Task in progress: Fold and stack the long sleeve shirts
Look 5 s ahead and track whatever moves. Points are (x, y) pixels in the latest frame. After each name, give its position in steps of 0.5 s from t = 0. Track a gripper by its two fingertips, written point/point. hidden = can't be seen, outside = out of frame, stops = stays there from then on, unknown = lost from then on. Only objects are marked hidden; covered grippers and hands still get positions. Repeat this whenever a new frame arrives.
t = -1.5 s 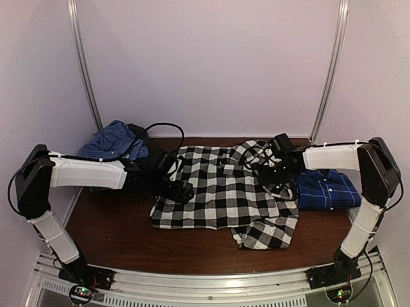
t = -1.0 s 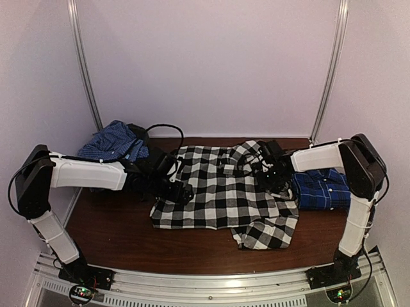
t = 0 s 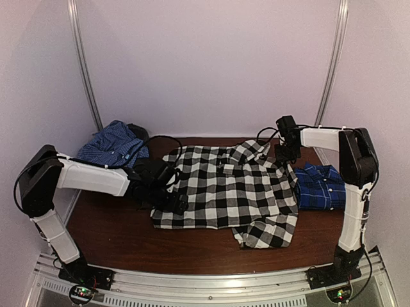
black and white checked shirt: (229, 191) (229, 191) (229, 191) (226, 191) (223, 192) (221, 193) (220, 193) (220, 193) (220, 193) (219, 193) (213, 192)
left gripper: (180, 215)/(187, 205) (178, 218)/(183, 210) (176, 222)/(180, 215) (171, 225)/(174, 220) (167, 227)/(170, 223) (164, 229)/(168, 224) (174, 214)/(181, 204) (170, 209)/(181, 197) (171, 206)/(183, 194) (175, 207)/(187, 196) (196, 231)/(203, 223)
right gripper: (281, 165)/(290, 164) (277, 167)/(285, 167) (274, 170)/(280, 170) (275, 167)/(280, 167) (280, 164)/(284, 165) (274, 162)/(280, 163) (263, 184)/(260, 171) (262, 243)/(253, 230) (251, 246)/(244, 235) (243, 244)/(238, 236) (248, 231)/(246, 227)

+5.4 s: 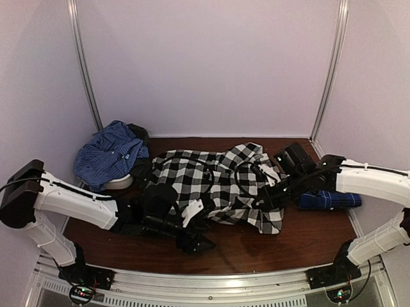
left gripper: (206, 251)/(216, 245) (208, 241)/(219, 231) (208, 237)/(221, 224) (223, 230)/(228, 224) (231, 219)/(233, 217) (230, 191)/(232, 188) (240, 172)/(241, 169) (242, 171)/(243, 169) (244, 171)/(244, 168) (245, 169)/(245, 166) (245, 167)/(245, 164)
right gripper: (254, 207)/(252, 204) (251, 199)/(249, 196) (251, 198)/(250, 195) (254, 201)/(252, 198) (260, 210)/(257, 206) (270, 203)/(263, 196) (269, 205)/(262, 196) (267, 200)/(260, 191) (271, 195)/(263, 188) (270, 199)/(262, 192) (265, 203)/(257, 195)

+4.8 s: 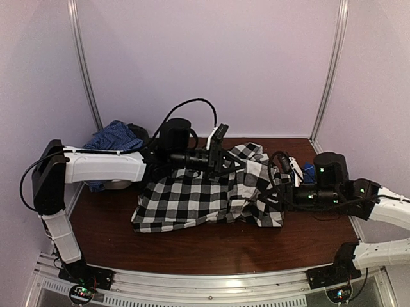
black and white checked shirt: (213, 189) (213, 189) (213, 190) (214, 189) (216, 187) (217, 185) (219, 184) (220, 183) stops
left gripper: (245, 166)/(245, 164) (245, 167)/(245, 164) (242, 171)/(243, 168) (223, 180)/(227, 175) (183, 202)/(193, 193) (171, 206)/(180, 199) (160, 211)/(166, 205) (153, 212)/(158, 208) (158, 203)/(161, 201) (158, 197)/(161, 195) (156, 201)/(159, 199)
right gripper: (266, 203)/(258, 196) (263, 201)/(255, 193) (260, 187)/(255, 181) (264, 170)/(262, 167) (270, 155)/(269, 152) (272, 152)/(270, 150) (273, 150)/(272, 147) (272, 145)/(270, 143) (264, 136)/(262, 133) (261, 136)/(259, 132) (265, 132)/(264, 128)

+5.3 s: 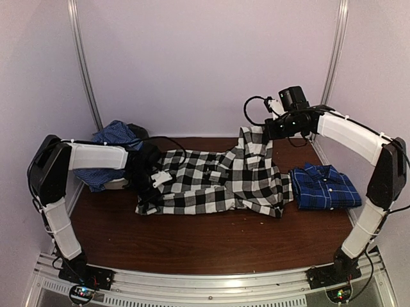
left gripper: (155, 202)/(158, 200) (163, 178)/(166, 175) (157, 186)/(162, 182) (150, 185)/(159, 179) (147, 182)/(160, 175) (161, 199)/(174, 190) (165, 209)/(177, 199) (177, 195)/(188, 183) (204, 184)/(213, 174) (218, 181)/(226, 172) (223, 179)/(229, 172)
right gripper: (265, 132)/(263, 128) (274, 129)/(273, 125) (270, 131)/(269, 128) (265, 139)/(263, 135) (263, 138)/(261, 134) (259, 141)/(257, 137) (258, 141)/(257, 137) (255, 141)/(253, 138) (246, 143)/(245, 140) (241, 143)/(240, 140) (241, 142)/(240, 139)

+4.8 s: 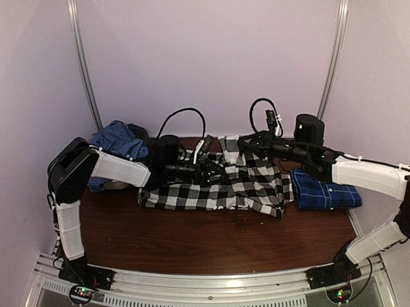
left gripper: (218, 182)/(227, 173) (226, 176)/(231, 171) (219, 173)/(222, 170) (214, 158)/(216, 156) (210, 140)/(212, 138) (197, 165)/(199, 163) (181, 189)/(184, 188) (171, 198)/(173, 196) (168, 202)/(173, 199) (166, 204)/(175, 201) (161, 200)/(169, 197)
right gripper: (240, 143)/(239, 140) (242, 142)/(241, 139) (242, 149)/(240, 145) (248, 169)/(245, 163) (257, 191)/(252, 185) (261, 199)/(256, 194) (264, 205)/(261, 202) (267, 207)/(264, 204) stops

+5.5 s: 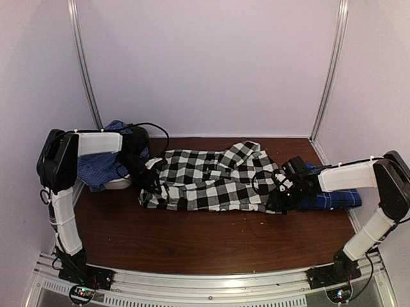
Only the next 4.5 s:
black and white checked shirt: (215, 180) (215, 180) (215, 180) (215, 180) (216, 186) (216, 195) (217, 204) (216, 206) stops
left gripper: (156, 195)/(161, 193) (150, 186)/(157, 183) (165, 187)/(173, 184) (175, 198)/(182, 195) (173, 210)/(179, 207) (172, 222)/(178, 220) (171, 235)/(177, 232) (185, 220)/(192, 215) (200, 203)/(207, 197) (206, 196)/(214, 190)
right gripper: (269, 209)/(266, 205) (275, 205)/(270, 197) (267, 200)/(261, 193) (263, 202)/(258, 197) (267, 210)/(263, 205) (272, 218)/(269, 213) (278, 227)/(274, 222) (277, 233)/(273, 228) (276, 239)/(273, 233) (272, 237)/(266, 227)

